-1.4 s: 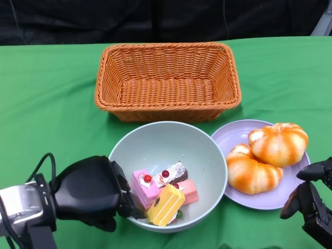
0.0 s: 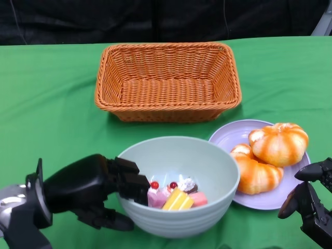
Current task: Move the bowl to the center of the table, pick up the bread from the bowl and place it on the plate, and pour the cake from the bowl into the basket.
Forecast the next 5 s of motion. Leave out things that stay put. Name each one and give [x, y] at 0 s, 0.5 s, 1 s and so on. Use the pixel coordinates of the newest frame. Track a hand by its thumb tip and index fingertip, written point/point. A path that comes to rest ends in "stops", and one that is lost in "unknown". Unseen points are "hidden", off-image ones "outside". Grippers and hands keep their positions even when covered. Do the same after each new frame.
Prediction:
pale green bowl: [177, 186] [193, 156] [223, 83] [233, 35] [220, 30] [208, 24] [202, 28] [200, 37] [177, 98] [161, 154] [151, 180]
yellow cake slice: [177, 205] [189, 177] hidden hidden hidden [189, 66] hidden hidden hidden [189, 66] [189, 66]
pink striped cake slice: [155, 200] [165, 181] hidden hidden hidden [164, 95] [164, 95] [164, 95] hidden hidden [164, 95]
chocolate cake slice: [181, 190] hidden hidden hidden hidden [195, 94] [195, 94] [195, 94] hidden hidden [195, 94]
salmon pink cake slice: [192, 203] hidden hidden hidden hidden [209, 78] [209, 78] [209, 78] hidden [209, 78] [209, 78]
left robot hand: [133, 226]/[147, 207] [152, 189]/[159, 157] [190, 114]/[180, 73] [212, 49]/[193, 12] [205, 29]/[183, 8] [199, 8]/[173, 4] [192, 26]/[172, 11] [186, 70]/[178, 26] [148, 150]/[157, 121] [116, 197]/[130, 186] [104, 219]/[120, 199]
right robot hand: [295, 176]/[280, 217] [293, 176]/[278, 217] [292, 176]/[277, 217] [289, 178]/[277, 218] stops

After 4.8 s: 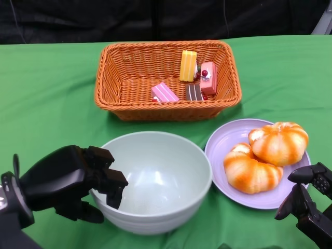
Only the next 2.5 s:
pale green bowl: [151, 182] [152, 177] [153, 172] [154, 168] stops
left robot hand: [103, 219]/[116, 209] [104, 218]/[126, 184] [105, 217]/[136, 160] [109, 209]/[143, 140] [116, 183]/[130, 149] [97, 197]/[105, 193]
right robot hand: [288, 178]/[276, 218] [288, 178]/[276, 219] [288, 179]/[276, 220] [288, 179]/[277, 220] [289, 183]/[280, 221] [293, 202]/[290, 234]

